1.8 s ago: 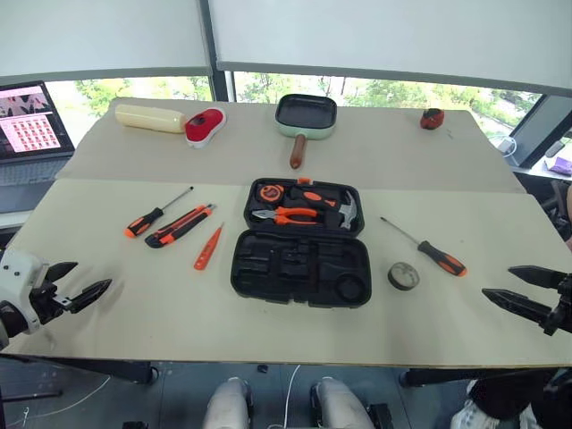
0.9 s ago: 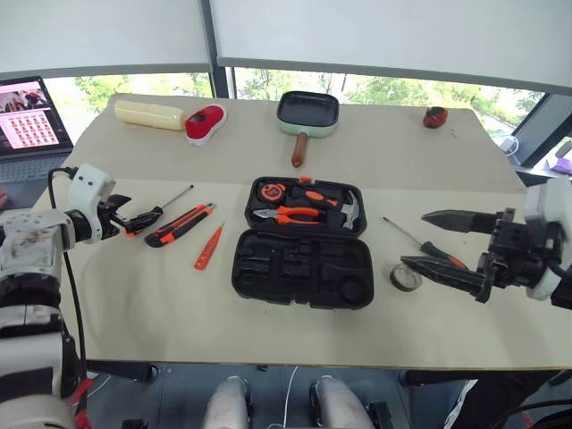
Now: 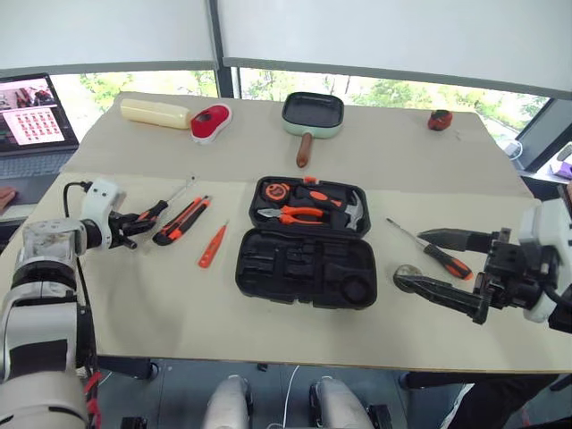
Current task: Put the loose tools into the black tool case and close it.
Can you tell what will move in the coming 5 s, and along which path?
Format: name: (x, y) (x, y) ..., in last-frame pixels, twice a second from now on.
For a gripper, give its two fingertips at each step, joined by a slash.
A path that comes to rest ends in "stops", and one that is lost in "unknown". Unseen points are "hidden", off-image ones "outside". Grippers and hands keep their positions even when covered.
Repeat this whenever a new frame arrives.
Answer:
black and orange screwdriver: (161, 206) (290, 223) (299, 235) (302, 241) stops
left gripper: (147, 215)/(156, 222) (268, 222)/(265, 231) (284, 230)/(281, 239) (291, 235)/(288, 243) (298, 237)/(295, 243) (302, 240)/(299, 244) (306, 240)/(303, 245) (312, 244)/(309, 249) (285, 214)/(278, 237) (275, 237)/(266, 277) (272, 251)/(264, 299)
right gripper: (417, 235)/(395, 276) (438, 258)/(415, 292) (444, 258)/(417, 290) (445, 256)/(416, 288) (442, 254)/(411, 285) (438, 254)/(407, 284) (436, 255)/(405, 285) (436, 255)/(405, 284) (500, 275)/(459, 296) (492, 270)/(458, 287) (468, 262)/(442, 275)

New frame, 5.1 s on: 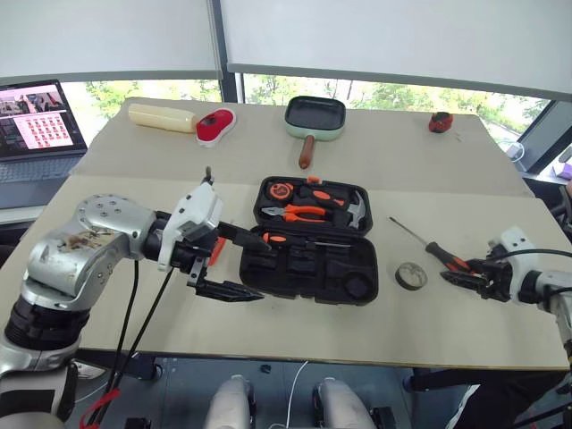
black and orange screwdriver: (433, 250) (384, 247) (335, 244) (329, 248) (327, 251) stops
left gripper: (272, 249)/(265, 298) (263, 244)/(258, 289) (255, 238)/(252, 281) (255, 238)/(253, 281) (255, 232)/(254, 276) (256, 228)/(255, 272) (254, 230)/(254, 273) (252, 229)/(254, 272) (227, 238)/(237, 274) (139, 273)/(170, 295) (191, 233)/(216, 256)
right gripper: (465, 262)/(440, 273) (412, 252)/(398, 265) (359, 242)/(357, 256) (352, 243)/(351, 261) (349, 241)/(349, 270) (329, 233)/(325, 248) (318, 244)/(316, 250) (319, 245)/(317, 251) (319, 236)/(316, 251) (331, 229)/(323, 273) (325, 234)/(311, 279)

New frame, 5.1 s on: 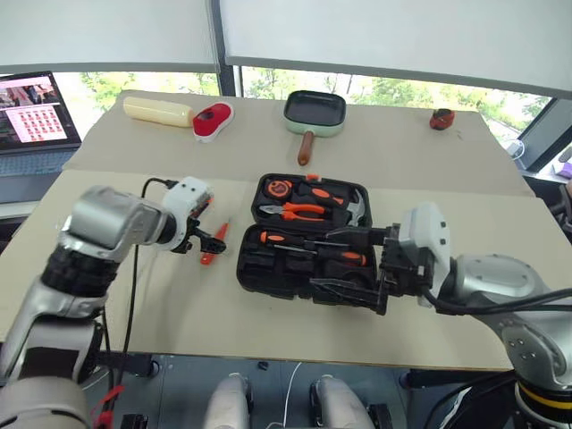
orange voltage tester pen: (214, 244) (211, 234) (216, 199) (259, 233) (283, 251) (284, 254) (284, 254) (285, 255) (285, 256) (282, 256) (275, 258)
orange and black utility knife: (190, 218) (190, 218) (190, 218) hidden hidden hidden hidden (190, 218) (190, 218) (187, 220) (180, 223)
roll of black tape: hidden hidden (413, 277) (413, 277) (413, 277) (413, 277) (413, 277) (413, 277) (413, 277) (409, 276) (401, 274)
left gripper: (202, 225)/(225, 248) (207, 230)/(215, 238) (212, 195)/(219, 206) (254, 227)/(254, 238) (278, 246)/(275, 256) (282, 245)/(276, 263) (284, 241)/(275, 261) (283, 246)/(282, 251) (288, 248)/(286, 252) (284, 250)/(282, 255) (277, 251)/(275, 256)
right gripper: (324, 235)/(309, 281) (331, 232)/(311, 277) (365, 260)/(342, 300) (367, 264)/(344, 304) (370, 263)/(345, 300) (370, 256)/(344, 292) (370, 255)/(345, 291) (371, 255)/(347, 290) (370, 256)/(346, 290) (372, 255)/(346, 289) (366, 250)/(341, 285)

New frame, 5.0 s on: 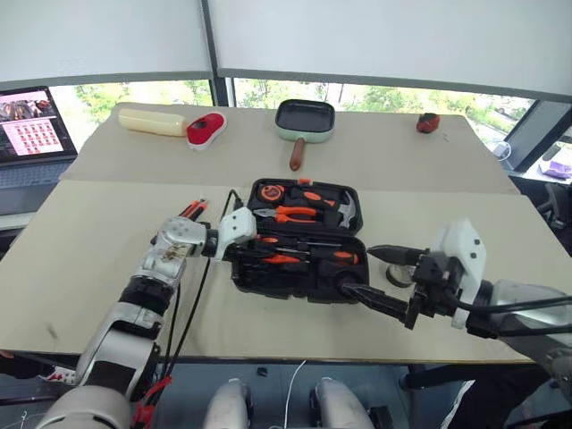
orange and black utility knife: (180, 223) (181, 221) (188, 217) (188, 217) (252, 211) (272, 243) (291, 274) (290, 278) stops
roll of black tape: (401, 274) (408, 277) (412, 279) hidden hidden hidden hidden hidden hidden hidden hidden
left gripper: (277, 251)/(275, 256) (134, 255)/(162, 277) (149, 213)/(177, 236) (181, 214)/(195, 225) (241, 209)/(242, 225) (261, 239)/(259, 253) (280, 268)/(276, 281) (275, 255)/(274, 272) (273, 263)/(272, 267) (273, 273)/(271, 279) (281, 260)/(278, 265)
right gripper: (366, 250)/(341, 285) (332, 231)/(316, 271) (324, 233)/(310, 273) (325, 236)/(307, 276) (353, 256)/(333, 293) (359, 261)/(337, 297) (365, 266)/(341, 301) stops

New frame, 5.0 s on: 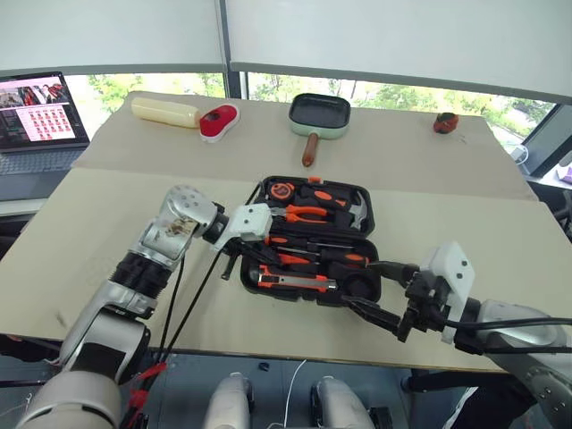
black and orange screwdriver: (299, 242) (299, 242) (299, 242) (299, 242) (299, 242) (299, 242) (299, 242) (299, 242) (299, 242) (298, 246) (293, 261)
black and orange screwdriver: (324, 253) (324, 253) (324, 253) (324, 253) (324, 253) (324, 253) (324, 253) (324, 253) (324, 253) (323, 257) (320, 275)
orange voltage tester pen: (282, 257) (282, 257) (282, 257) (282, 257) (282, 257) (282, 257) (282, 257) (282, 257) (282, 257) (280, 262) (272, 279)
orange and black utility knife: (291, 281) (292, 281) (292, 282) (292, 282) (292, 282) (292, 282) (292, 282) (292, 282) (292, 282) (290, 286) (282, 304)
roll of black tape: hidden hidden hidden hidden (416, 279) (399, 281) (382, 284) (364, 286) (360, 287) (360, 292) (354, 312)
black tool case: (311, 241) (311, 241) (311, 241) (311, 241) (311, 241) (311, 241) (311, 241) (311, 241) (311, 241) (309, 245) (303, 263)
left gripper: (281, 260)/(278, 265) (288, 265)/(285, 270) (289, 260)/(286, 272) (293, 250)/(288, 278) (297, 241)/(290, 284) (297, 239)/(290, 286) (296, 241)/(288, 288) (294, 242)/(286, 289) (264, 227)/(263, 260) (242, 255)/(241, 260) (234, 266)/(233, 272)
right gripper: (366, 265)/(341, 297) (368, 266)/(342, 299) (384, 270)/(359, 297) (396, 274)/(371, 293) (409, 278)/(384, 289) (392, 280)/(376, 293) (374, 280)/(360, 303) (356, 281)/(344, 313) (386, 255)/(370, 279) (379, 267)/(378, 272) (374, 284)/(374, 290)

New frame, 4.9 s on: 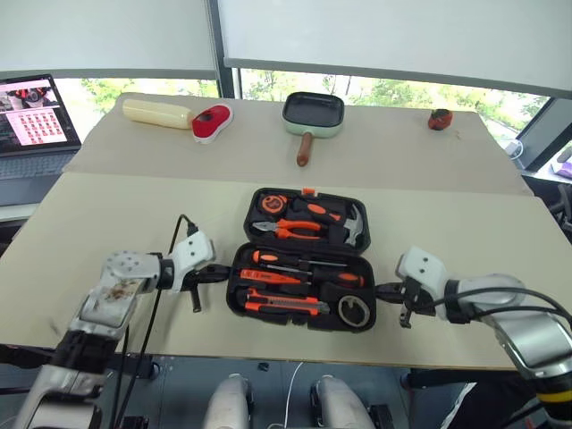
black and orange screwdriver: (293, 260) (293, 265) (292, 269) (292, 273) (297, 255) (296, 254) hidden hidden hidden hidden hidden
black and orange screwdriver: (320, 274) (321, 279) (321, 283) (322, 287) (325, 268) (322, 267) hidden hidden hidden hidden hidden
orange voltage tester pen: (272, 278) (272, 283) (272, 288) (272, 291) (278, 273) (277, 272) hidden hidden hidden hidden hidden
orange and black utility knife: (282, 303) (282, 308) (282, 314) (282, 318) (290, 297) (288, 296) hidden hidden hidden hidden hidden
roll of black tape: (354, 311) (355, 316) (356, 322) (357, 326) (362, 300) (359, 300) hidden hidden hidden hidden hidden
black tool case: (303, 262) (303, 266) (304, 270) (304, 273) (310, 245) (312, 242) (306, 268) (301, 281) (309, 281) stops
left gripper: (232, 270)/(231, 275) (239, 252)/(238, 258) (246, 235)/(245, 240) (251, 221)/(250, 226) (252, 203)/(251, 208) (246, 206)/(245, 212) (205, 218)/(217, 233) (229, 226)/(236, 236) (262, 244)/(261, 248) (300, 252)/(298, 257) (309, 267)/(307, 272)
right gripper: (374, 289)/(374, 294) (371, 268)/(371, 273) (368, 247)/(368, 253) (366, 230)/(366, 236) (374, 206)/(374, 214) (384, 212)/(383, 219) (389, 293)/(384, 307) (369, 335)/(366, 344) (361, 314)/(360, 317) (369, 318)/(368, 322) (349, 310)/(349, 314)

